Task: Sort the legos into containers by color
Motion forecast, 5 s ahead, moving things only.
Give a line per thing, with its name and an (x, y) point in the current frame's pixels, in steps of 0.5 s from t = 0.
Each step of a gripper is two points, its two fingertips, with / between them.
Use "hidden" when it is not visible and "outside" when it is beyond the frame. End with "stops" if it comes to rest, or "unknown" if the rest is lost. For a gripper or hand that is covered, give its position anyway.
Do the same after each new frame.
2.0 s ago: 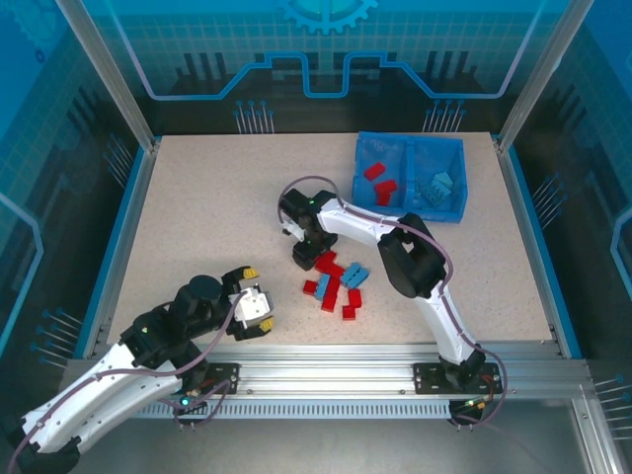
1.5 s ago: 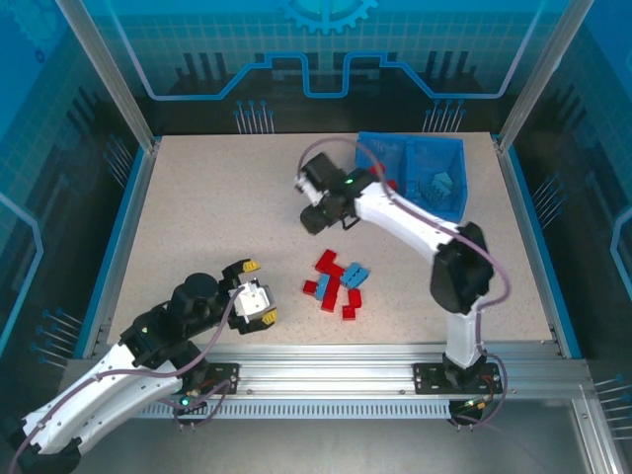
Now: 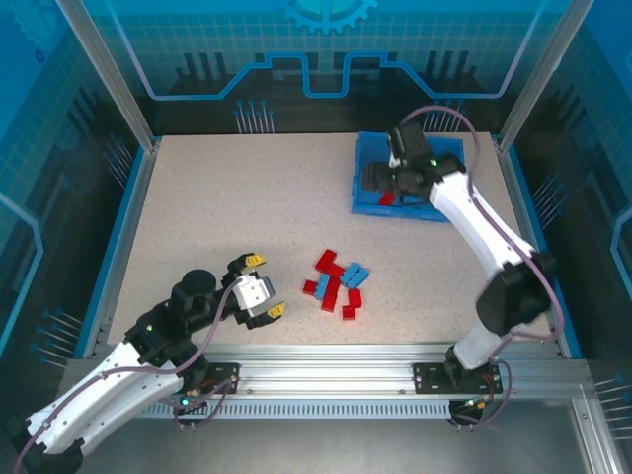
blue lego brick: (358, 277) (358, 277) (358, 277) (366, 280) (377, 275) (387, 263) (405, 237) (424, 212) (438, 192) stops
robot's left gripper: (265, 263)/(282, 301) (285, 255)/(303, 291) (284, 253)/(302, 290) (284, 254)/(302, 290) (287, 255)/(305, 291) (302, 273)/(312, 311) (304, 240)/(327, 270) (285, 246)/(318, 252) (294, 250)/(328, 249) (326, 255)/(350, 257) (341, 260)/(361, 265)
robot's right gripper: (369, 181)/(397, 184) (355, 270)/(380, 281) (353, 276)/(368, 283) (359, 278)/(371, 284) (369, 284)/(382, 289) (381, 260)/(391, 263) (424, 177)/(434, 179) (425, 157)/(440, 161) (424, 176)/(441, 182) (397, 223)/(421, 229) (417, 238)/(445, 251)

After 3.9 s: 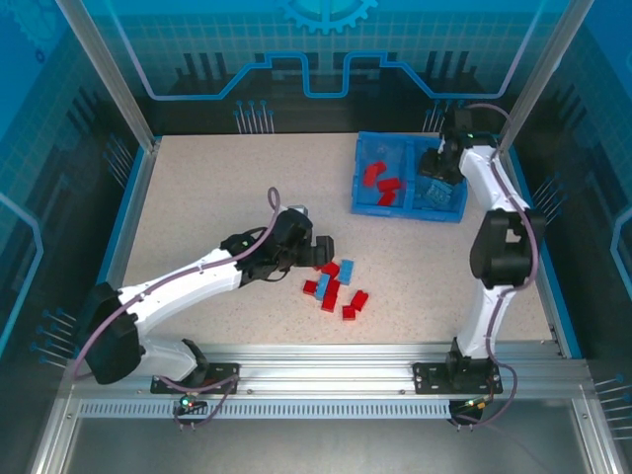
blue lego brick: (346, 272) (346, 272) (346, 272) (346, 272) (346, 272) (346, 273) (347, 275) (348, 276) hidden (428, 195) (429, 195)
robot's left gripper: (291, 248)/(326, 247) (313, 255)/(339, 255) (343, 260)/(364, 264) (341, 261)/(356, 265) (341, 262)/(358, 266) (337, 263)/(355, 270) (338, 270)/(349, 273) (368, 247)/(379, 249) (428, 189)/(439, 192) (421, 173)/(436, 177) (408, 170)/(428, 175)
robot's right gripper: (424, 172)/(440, 177) (396, 212)/(418, 217) (417, 238)/(445, 250) (415, 239)/(443, 252) (412, 240)/(440, 253) (413, 240)/(441, 253) (412, 242)/(440, 255) (411, 248)/(438, 260) (436, 244)/(464, 261) (437, 247)/(465, 264) (433, 249)/(462, 265)

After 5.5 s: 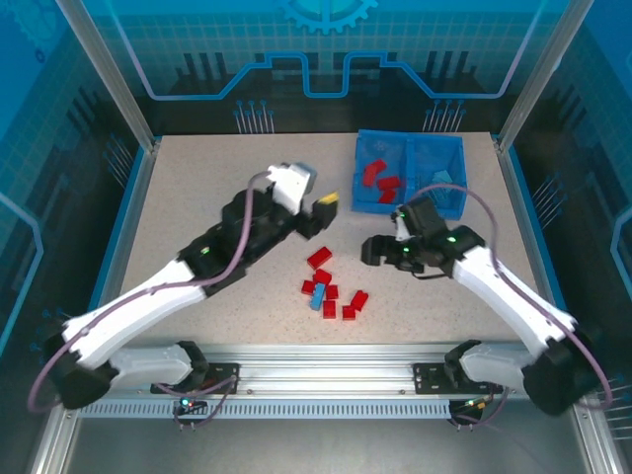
long red lego brick: (319, 258) (319, 258) (319, 258) (331, 254) (366, 202) (384, 181) (375, 191) (371, 196) (371, 196) (371, 196) hidden
robot's left gripper: (311, 179)/(335, 194) (249, 257)/(268, 294) (261, 280)/(273, 320) (271, 279)/(281, 320) (270, 269)/(283, 309) stops
robot's right gripper: (366, 255)/(395, 260) (311, 253)/(341, 263) (312, 250)/(333, 259) (326, 253)/(335, 257) (370, 182)/(380, 183) (377, 174)/(392, 175) (378, 170)/(398, 173) (321, 268)/(345, 259) (313, 283)/(331, 269) (321, 275)/(334, 266) (326, 265)/(334, 261)

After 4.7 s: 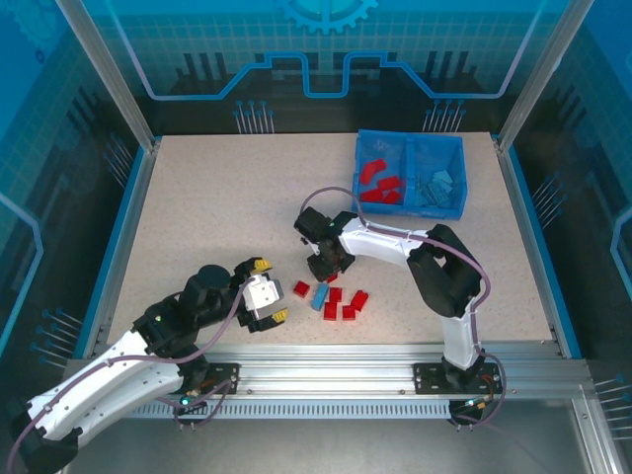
red lego brick: (329, 276) hidden hidden (382, 173) (382, 173) (382, 173) (382, 173) (382, 173) (382, 173) hidden hidden
small red lego brick: (301, 288) (301, 288) (301, 288) (301, 288) (301, 288) (301, 288) hidden hidden hidden hidden (396, 185)
robot's left gripper: (271, 269)/(285, 308) (271, 269)/(285, 308) (270, 269)/(284, 308) (269, 268)/(283, 306) (275, 262)/(299, 289) (280, 273)/(307, 282) (288, 287)/(309, 292) (296, 285)/(307, 288) (362, 195)/(372, 200) (382, 170)/(394, 177) (370, 163)/(385, 171)
robot's right gripper: (322, 273)/(334, 265) (338, 233)/(348, 230) (375, 158)/(384, 156) (375, 154)/(389, 151) (361, 166)/(383, 162) (361, 219)/(387, 218) (360, 220)/(387, 219) (358, 222)/(385, 223) (371, 213)/(398, 219) (399, 217)/(428, 228) (400, 222)/(429, 234)

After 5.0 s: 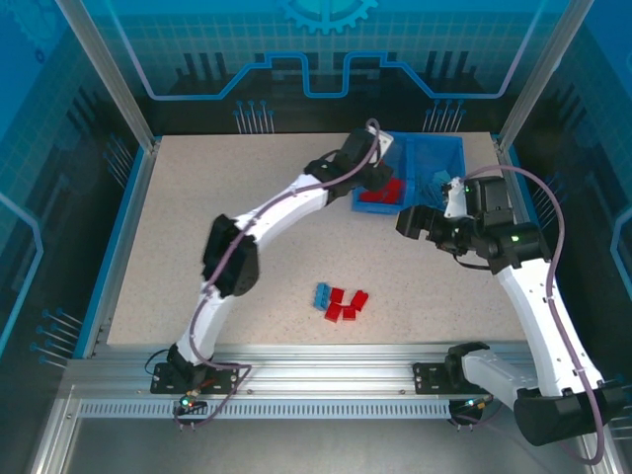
blue lego brick: (322, 296) (322, 297) (322, 297) (322, 297) (327, 297) hidden hidden hidden (429, 175) hidden (429, 175)
robot's left gripper: (369, 163)/(385, 171) (290, 200)/(309, 215) (262, 273)/(276, 313) (265, 278)/(276, 318) (266, 278)/(276, 318) (268, 278)/(278, 318) (285, 248)/(304, 285) (285, 235)/(311, 257) (307, 257)/(334, 279) (327, 299)/(355, 318) (322, 313)/(341, 324)
robot's right gripper: (400, 223)/(429, 234) (340, 259)/(370, 262) (313, 285)/(337, 280) (314, 299)/(334, 293) (319, 300)/(333, 296) (328, 267)/(335, 266) (404, 196)/(412, 197) (426, 156)/(437, 158) (429, 170)/(446, 172) (401, 203)/(433, 207) (389, 227)/(421, 233)

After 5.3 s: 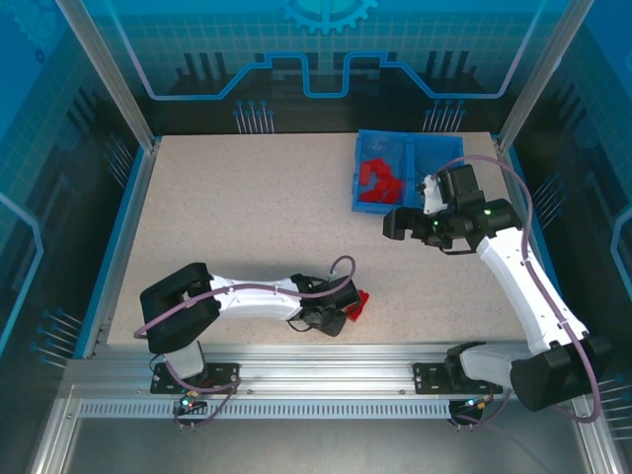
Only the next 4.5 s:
red lego brick: (359, 300) (359, 300) (359, 300) (359, 300) (359, 300) (359, 300) (359, 300) (362, 297) (376, 282) (386, 212)
robot's left gripper: (322, 318)/(335, 325) (324, 307)/(334, 313) (365, 199)/(376, 203) (379, 158)/(392, 162) (371, 156)/(388, 162) (303, 181)/(324, 199) (285, 265)/(292, 307) (290, 280)/(291, 321) (294, 276)/(295, 318) (293, 262)/(302, 303)
robot's right gripper: (387, 229)/(419, 235) (380, 236)/(411, 242) (400, 215)/(431, 226) (407, 221)/(438, 233) (407, 222)/(439, 234) (363, 265)/(395, 271) (353, 295)/(383, 301) (356, 296)/(376, 305) (373, 288)/(383, 292) (368, 198)/(379, 199)

